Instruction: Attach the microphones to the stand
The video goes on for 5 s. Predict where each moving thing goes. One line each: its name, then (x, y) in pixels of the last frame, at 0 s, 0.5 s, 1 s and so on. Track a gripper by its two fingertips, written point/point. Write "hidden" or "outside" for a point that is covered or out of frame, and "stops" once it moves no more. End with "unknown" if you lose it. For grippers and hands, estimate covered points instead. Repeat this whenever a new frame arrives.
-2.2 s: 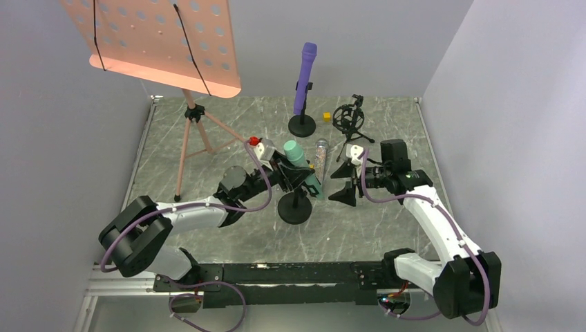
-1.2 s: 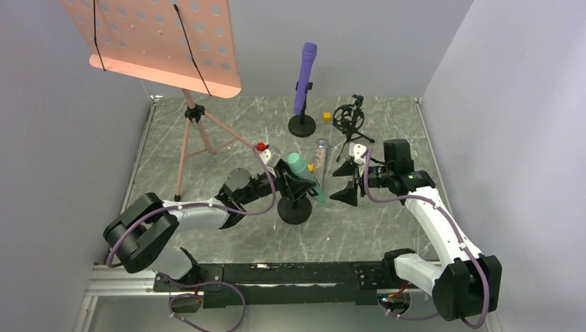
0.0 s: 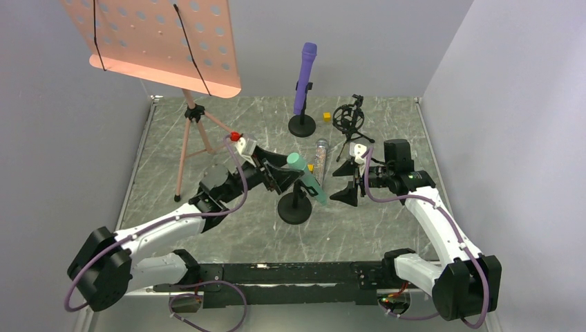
green microphone: (307, 178) (307, 178) (309, 179) (310, 182) (312, 184) (312, 184) (312, 184) (312, 184) (322, 191) (360, 162) (398, 129)
black round-base microphone stand: (298, 202) (298, 202) (298, 202) (298, 202) (298, 202) (298, 202) (298, 202) (298, 202) (312, 211) (349, 183) (387, 148)
robot's left gripper: (292, 158)/(303, 171) (297, 157)/(306, 166) (300, 158)/(306, 164) (302, 162)/(308, 169) (306, 167)/(311, 174) (302, 173)/(311, 185) (275, 165)/(290, 182) (254, 180)/(272, 195) (251, 180)/(270, 194) stops
robot's right gripper: (330, 196)/(332, 174) (330, 196)/(333, 174) (330, 196)/(332, 174) (329, 197)/(332, 175) (329, 197)/(332, 176) (326, 197)/(329, 174) (309, 200)/(311, 176) (307, 194)/(308, 182) (318, 201)/(317, 190) (358, 172)/(362, 163) (389, 128)/(398, 123)

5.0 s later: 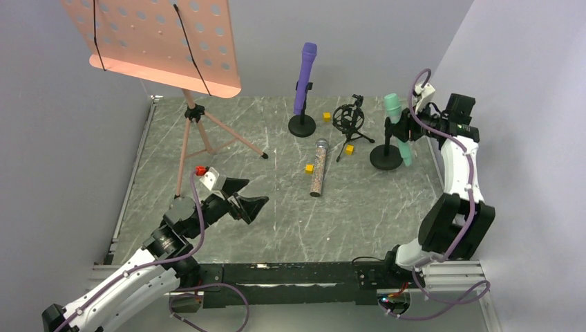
green microphone: (398, 129) (407, 127) (414, 134) stops
robot's left gripper: (249, 181)/(268, 196) (249, 184)/(268, 199) (251, 185)/(269, 200) (260, 187)/(277, 200) (265, 184)/(280, 195) (291, 169)/(302, 171) (297, 168)/(308, 170) (270, 169)/(286, 178) (256, 179)/(274, 189) (260, 178)/(279, 187) (262, 175)/(281, 184)
robot's right gripper: (389, 129)/(397, 124) (395, 115)/(403, 112) (395, 120)/(413, 113) (403, 114)/(429, 104) (385, 137)/(403, 127) (381, 141)/(394, 131) (369, 146)/(383, 136) (352, 151)/(368, 136) (351, 136)/(367, 121) (351, 120)/(362, 108) (349, 111)/(354, 105)

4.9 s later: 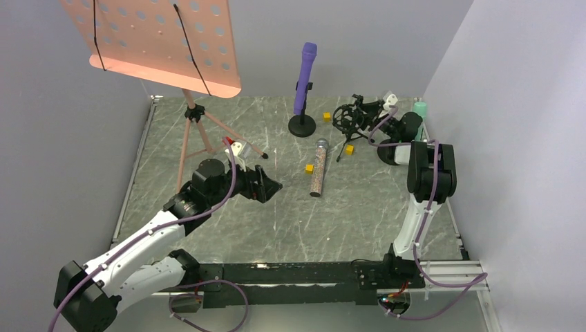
black tripod stand with shock mount: (351, 126) (350, 130) (350, 142) (353, 160) (351, 179) (351, 184) (357, 185) (367, 185) (365, 183) (362, 183) (361, 195)
robot's left gripper: (262, 175)/(281, 185) (261, 174)/(280, 184) (257, 178)/(276, 188) (255, 182)/(274, 192) (256, 186)/(274, 195) (256, 189)/(274, 197) (262, 194)/(280, 202) (277, 188)/(293, 195) (280, 188)/(297, 195) (278, 191)/(295, 198) (279, 192)/(296, 200)
robot's right gripper: (349, 112)/(355, 105) (349, 110)/(350, 110) (352, 118)/(353, 117) (351, 141)/(352, 140) (346, 164)/(347, 163) (344, 167)/(344, 165) (349, 167)/(349, 166) (361, 169)/(361, 168) (359, 168)/(359, 166) (347, 167)/(347, 166) (350, 185)/(350, 168)

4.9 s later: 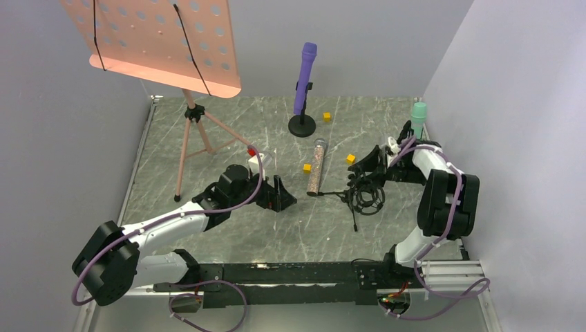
black tripod stand with shock mount: (361, 195) (361, 195) (361, 195) (361, 195) (361, 195) (361, 196) (357, 203) (327, 203) (282, 180) stops
robot's left gripper: (278, 192)/(296, 200) (285, 193)/(301, 207) (310, 182)/(319, 206) (346, 173)/(350, 198) (353, 182)/(357, 200) (358, 190)/(359, 193) (354, 198)/(354, 199) (320, 197)/(321, 199) (271, 178)/(272, 178) (258, 181)/(272, 185) (252, 184)/(275, 194)
robot's right gripper: (348, 183)/(348, 169) (362, 195)/(368, 173) (386, 174)/(407, 159) (381, 176)/(400, 166) stops

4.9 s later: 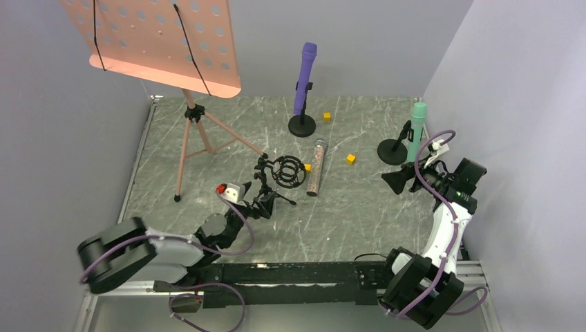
robot's left gripper: (252, 182)/(275, 191) (247, 196)/(268, 209) (240, 201)/(262, 214) (240, 203)/(262, 216) (239, 202)/(262, 215) (239, 201)/(261, 214) (236, 202)/(259, 214) (235, 203)/(258, 215) (235, 205)/(258, 217) (236, 203)/(258, 215) (239, 199)/(261, 212)
robot's right gripper: (383, 174)/(402, 165) (375, 178)/(392, 167) (356, 180)/(369, 164) (344, 181)/(355, 164) (327, 182)/(336, 167) (315, 163)/(334, 157) (310, 160)/(331, 159) (306, 164)/(327, 162) (309, 157)/(331, 157) (314, 157)/(329, 157) (315, 154)/(323, 155)

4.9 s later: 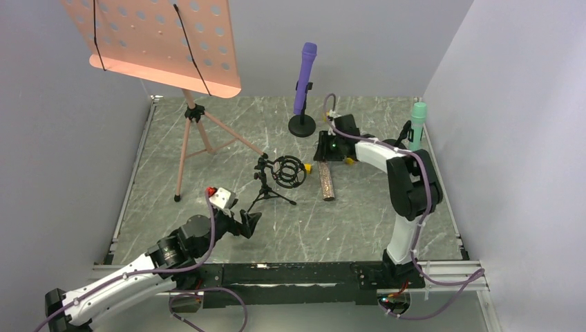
glittery microphone with silver head: (325, 172) (335, 142) (341, 128) (342, 126) (337, 126) (323, 124) (324, 124) (323, 127) (320, 131) (300, 136) (287, 140)
robot's left gripper: (238, 200)/(260, 212) (246, 173)/(265, 195) (315, 135)/(336, 153) (342, 130)/(356, 141) (350, 130)/(355, 133) (329, 126)/(334, 132) (333, 128)/(337, 135) (331, 122)/(339, 134) (328, 111)/(332, 118) (314, 123)/(319, 131) (295, 119)/(301, 130)
robot's right gripper: (315, 158)/(324, 158) (321, 130)/(327, 127) (330, 106)/(334, 100) (331, 113)/(334, 107) (331, 114)/(333, 108) (341, 146)/(344, 123) (325, 164)/(323, 148) (323, 164)/(322, 156) (323, 168)/(321, 160) (337, 168)/(344, 145) (348, 176)/(359, 155)

